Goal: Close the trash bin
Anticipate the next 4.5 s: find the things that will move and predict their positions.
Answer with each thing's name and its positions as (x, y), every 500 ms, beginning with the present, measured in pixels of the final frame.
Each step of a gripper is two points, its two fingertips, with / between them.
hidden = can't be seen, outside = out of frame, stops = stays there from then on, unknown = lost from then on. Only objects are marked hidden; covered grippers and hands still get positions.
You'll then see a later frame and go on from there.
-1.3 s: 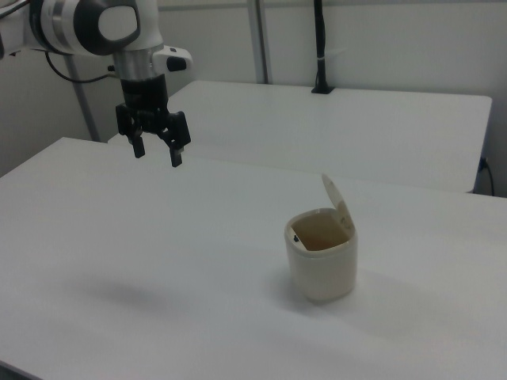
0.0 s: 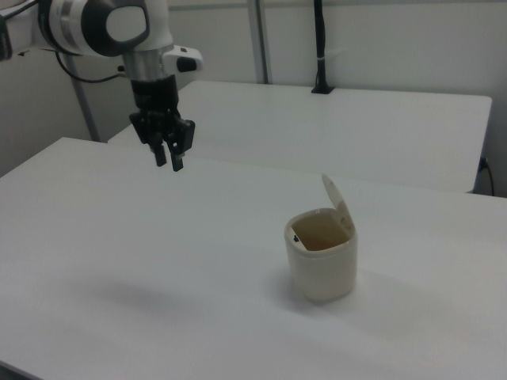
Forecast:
cream trash bin lid: (338, 204) (338, 204) (338, 204) (338, 204) (338, 204) (331, 214) (322, 227) stops
gripper: (180, 169)/(164, 164) (223, 160)/(223, 160) (300, 159)/(299, 159) (344, 164)/(344, 164) (348, 178)/(348, 177) (323, 199)/(323, 199) (311, 225)/(310, 224) (311, 225)/(311, 225) (313, 217)/(313, 216) (259, 195)/(247, 188)

